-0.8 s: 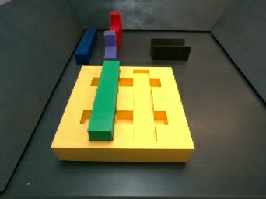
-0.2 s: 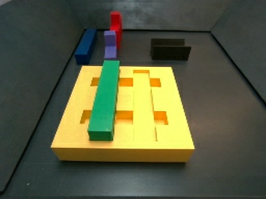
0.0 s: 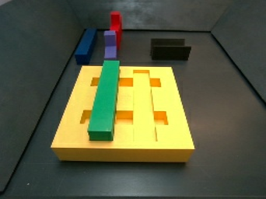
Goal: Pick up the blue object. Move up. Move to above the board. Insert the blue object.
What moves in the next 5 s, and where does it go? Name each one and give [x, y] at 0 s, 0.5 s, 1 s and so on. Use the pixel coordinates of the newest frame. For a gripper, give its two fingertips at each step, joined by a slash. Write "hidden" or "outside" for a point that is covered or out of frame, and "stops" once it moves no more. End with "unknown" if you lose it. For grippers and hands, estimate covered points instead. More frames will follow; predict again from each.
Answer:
blue rectangular bar: [86, 46] [86, 46] [86, 46] [86, 46] [86, 46] [86, 46] [85, 46] [85, 45] [85, 45] [85, 46] [84, 39]
robot gripper: outside [88, 11]/[116, 11] [82, 21]/[110, 21] [76, 31]/[103, 32] [72, 39]/[97, 40] [72, 41]/[98, 42] [75, 43]/[96, 44] [80, 43]/[93, 45] [80, 44]/[93, 45] [80, 44]/[94, 45] [80, 37]/[93, 39]

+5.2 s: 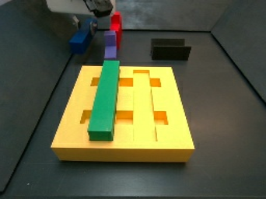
blue rectangular bar: [84, 35] hidden hidden hidden hidden hidden [151, 27] [151, 50] [149, 72] [148, 83] [146, 93]
robot gripper: [79, 33]/[93, 35] outside outside outside outside outside [132, 18]/[163, 18] [133, 41]/[162, 41] [133, 63]/[159, 63] [133, 75]/[158, 75] [133, 87]/[156, 87]

